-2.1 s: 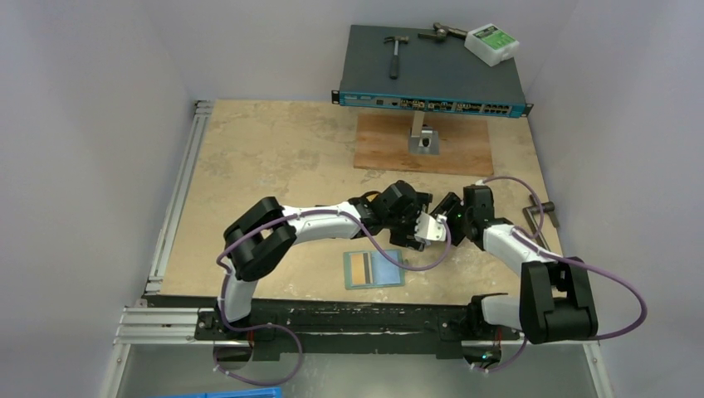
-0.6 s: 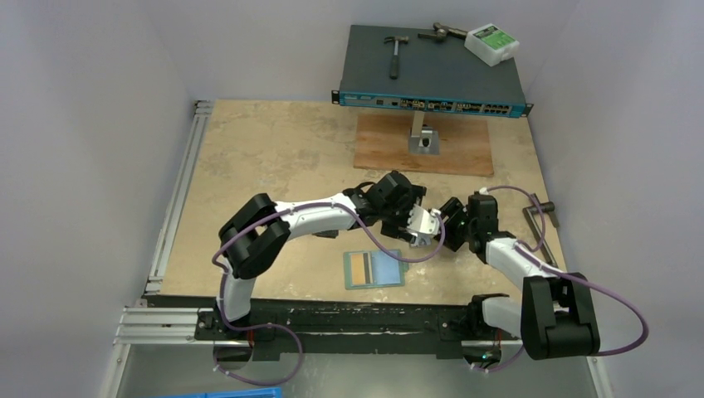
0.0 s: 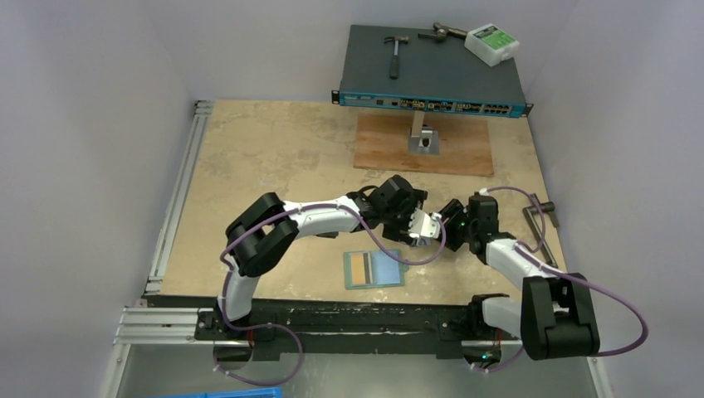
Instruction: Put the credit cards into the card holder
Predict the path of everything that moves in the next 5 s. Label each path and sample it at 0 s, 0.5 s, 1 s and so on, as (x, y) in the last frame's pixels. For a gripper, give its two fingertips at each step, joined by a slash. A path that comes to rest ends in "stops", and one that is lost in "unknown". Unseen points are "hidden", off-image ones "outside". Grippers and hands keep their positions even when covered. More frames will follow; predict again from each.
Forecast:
silver credit card: hidden hidden hidden hidden hidden hidden (424, 230) (422, 228) (419, 225) (416, 222) (413, 219)
silver credit card: hidden hidden hidden hidden hidden hidden (424, 230) (422, 228) (419, 225) (416, 222) (413, 220)
silver credit card: hidden hidden hidden hidden hidden hidden (424, 231) (421, 229) (418, 226) (416, 223) (413, 221)
robot's left gripper: (412, 199)/(405, 231) (416, 205)/(407, 236) (419, 203)/(411, 234) (422, 203)/(414, 234) (429, 201)/(420, 231) (422, 198)/(415, 229) (394, 189)/(398, 221) (380, 204)/(391, 230) (385, 208)/(401, 229) (380, 200)/(398, 218) (387, 213)/(405, 224)
robot's right gripper: (423, 224)/(434, 236) (421, 223)/(431, 235) (419, 223)/(429, 234) (420, 223)/(429, 234) (425, 232)/(433, 241) (432, 237)/(434, 238) (433, 233)/(433, 234) (427, 233)/(428, 234) (424, 228)/(425, 228) (424, 226)/(425, 226) (421, 223)/(422, 223)

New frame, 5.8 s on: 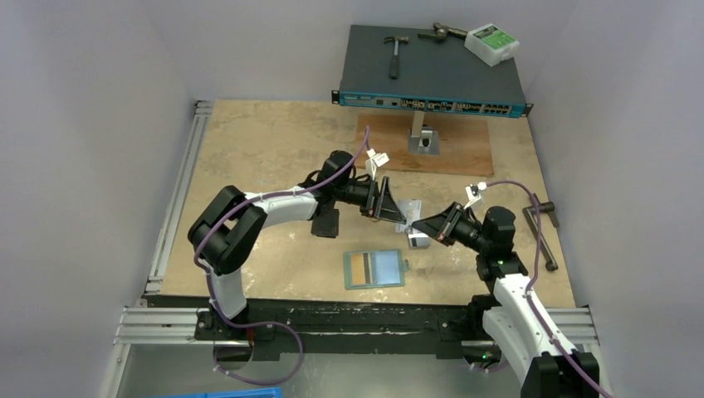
silver credit card: (408, 214) (407, 212) (403, 226) (399, 259) (416, 300) (419, 307) stops
robot's left gripper: (396, 219)/(405, 220) (401, 210)/(403, 210) (402, 209)/(402, 209) (403, 208)/(403, 208) (402, 212)/(403, 212) (397, 207)/(400, 206) stops
robot's right gripper: (413, 223)/(414, 223) (411, 221)/(411, 221) (410, 219)/(411, 220) (410, 208)/(410, 208) (411, 213)/(411, 214) (412, 214)/(412, 214) (409, 218)/(409, 218) stops

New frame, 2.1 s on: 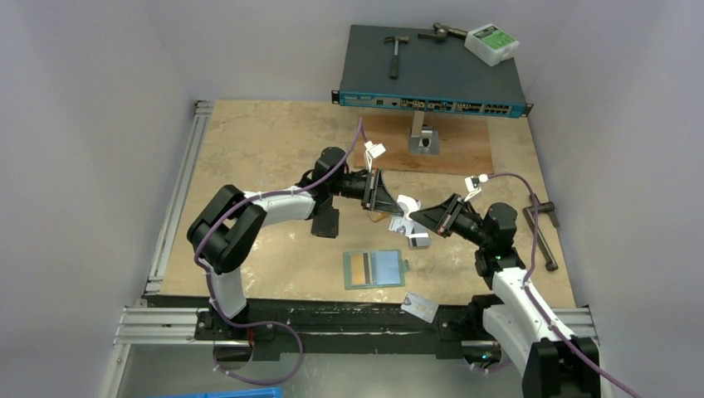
robot's left gripper: (402, 212)/(402, 212) (397, 206)/(399, 205) (398, 206)/(400, 206) (399, 206)/(399, 206) (399, 206)/(400, 206) (399, 207)/(399, 207) (396, 202)/(397, 202) (395, 197)/(395, 197) (399, 200)/(398, 199) (403, 206)/(403, 205) (398, 200)/(398, 199)

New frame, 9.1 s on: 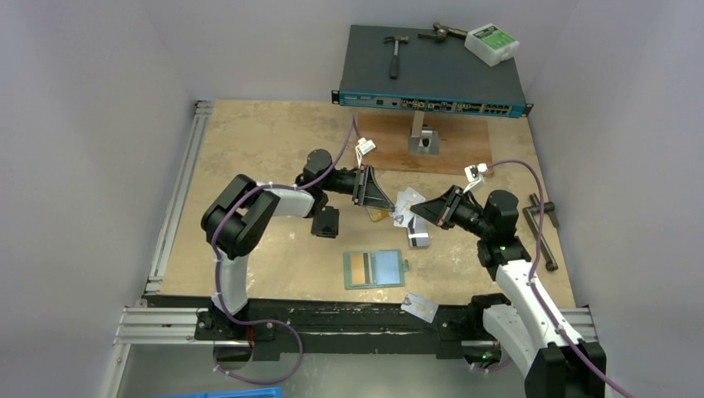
silver credit card: (409, 206) (409, 206) (408, 206) (407, 208) (408, 211) (407, 211) (406, 209) (407, 209) (414, 210) (416, 210) (406, 225)
silver credit card: (406, 212) (405, 212) (405, 214) (406, 217) (407, 219) (407, 219) (404, 217) (402, 224) (398, 239) stops

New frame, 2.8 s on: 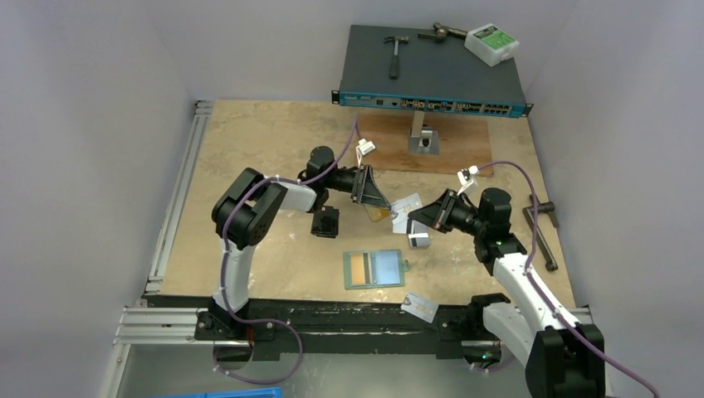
silver credit card: (406, 209) (405, 208) (411, 212) (419, 205) (410, 220) (404, 240) (405, 267) (391, 267) (375, 262) stops
silver credit card: (405, 217) (404, 217) (399, 238) stops
robot's left gripper: (390, 207)/(390, 207) (391, 208)/(391, 208) (398, 213)/(397, 213) (405, 207)/(405, 207) (400, 209)/(400, 208) (364, 216)/(368, 230) (335, 224)/(339, 239) (331, 229)/(335, 244) (331, 230)/(334, 245) (322, 213)/(327, 243) (292, 194)/(309, 222)
robot's right gripper: (410, 213)/(410, 214) (409, 213)/(410, 213) (410, 216)/(413, 218) (415, 211)/(418, 212) (418, 200)/(418, 200) (402, 248)/(403, 248) (406, 267)/(407, 267) (391, 267)/(392, 267) (377, 260)/(378, 260) (372, 267)/(373, 267) (373, 259)/(374, 259)

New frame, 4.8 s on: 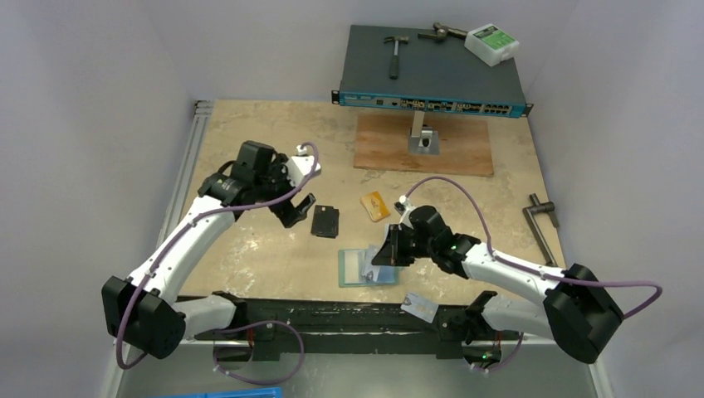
robot's left gripper: (290, 190)/(308, 217) (314, 218)/(324, 248) (334, 225)/(332, 258) (346, 238)/(333, 269) (354, 244)/(340, 263) (350, 253)/(339, 266) stops

